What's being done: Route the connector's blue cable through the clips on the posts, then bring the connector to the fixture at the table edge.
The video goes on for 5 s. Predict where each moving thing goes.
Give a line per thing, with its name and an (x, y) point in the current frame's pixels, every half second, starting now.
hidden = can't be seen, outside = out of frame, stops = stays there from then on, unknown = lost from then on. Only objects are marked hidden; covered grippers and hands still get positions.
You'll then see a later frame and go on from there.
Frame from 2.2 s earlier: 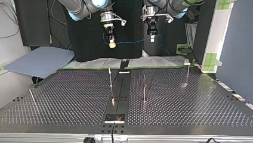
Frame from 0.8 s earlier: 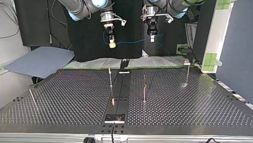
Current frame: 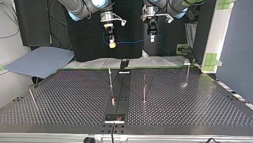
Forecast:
blue cable with connector: (140, 41) (141, 39) (142, 36) (142, 34) (143, 34) (143, 35) (143, 39) (139, 45) (135, 52) (132, 59) (134, 63)
robot's left gripper: (152, 41) (153, 40) (153, 37) (152, 36) (153, 36) (154, 39) (158, 41) (157, 44) (157, 51) (157, 61) (160, 67)
robot's right gripper: (113, 45) (116, 42) (117, 38) (117, 36) (118, 36) (121, 36) (117, 42) (113, 49) (105, 58) (99, 63) (100, 64)

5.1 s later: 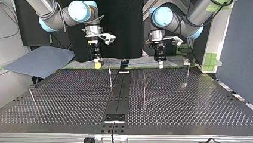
blue cable with connector: (134, 64) (135, 70) (133, 74) (132, 75) (132, 75) (131, 78) (131, 81) stops
robot's left gripper: (161, 67) (166, 77) (161, 80) (161, 82) (158, 85) (158, 90) (159, 92) (159, 95) stops
robot's right gripper: (100, 65) (96, 70) (95, 73) (95, 73) (96, 73) (91, 76) (90, 78) (92, 84) (92, 88) (93, 87) (94, 86)

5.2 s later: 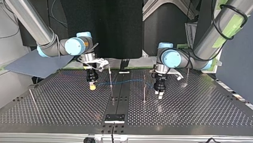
robot's left gripper: (159, 96) (158, 91) (157, 86) (152, 75) (153, 68) (151, 71) (148, 72) (141, 68) (131, 67) (119, 67) (122, 69)

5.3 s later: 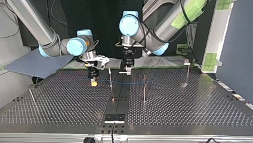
blue cable with connector: (131, 83) (131, 83) (131, 83) (132, 83) (132, 83) (132, 83) (131, 82) (131, 80) (132, 76) (133, 72) (133, 67)
robot's left gripper: (128, 72) (133, 74) (131, 78) (133, 84) (134, 85) (133, 87) (131, 86) (133, 85) (133, 80) (129, 74) (130, 68)
robot's right gripper: (96, 82) (96, 82) (96, 82) (97, 82) (97, 82) (97, 82) (97, 82) (97, 81) (96, 76) (97, 73) (98, 69)

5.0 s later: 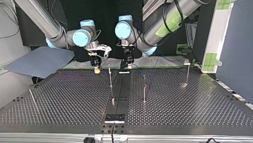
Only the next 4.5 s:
blue cable with connector: (133, 67) (133, 65) (132, 63) (131, 63) (130, 63) (129, 63) (127, 64) (126, 66) (125, 67) (124, 68)
robot's left gripper: (130, 68) (129, 67) (128, 64) (127, 64) (127, 65) (126, 64) (126, 66) (125, 67) (124, 70) (124, 70)
robot's right gripper: (98, 69) (100, 65) (98, 61) (94, 62) (89, 64) (87, 65) (84, 66) (80, 67) (79, 67) (77, 67)

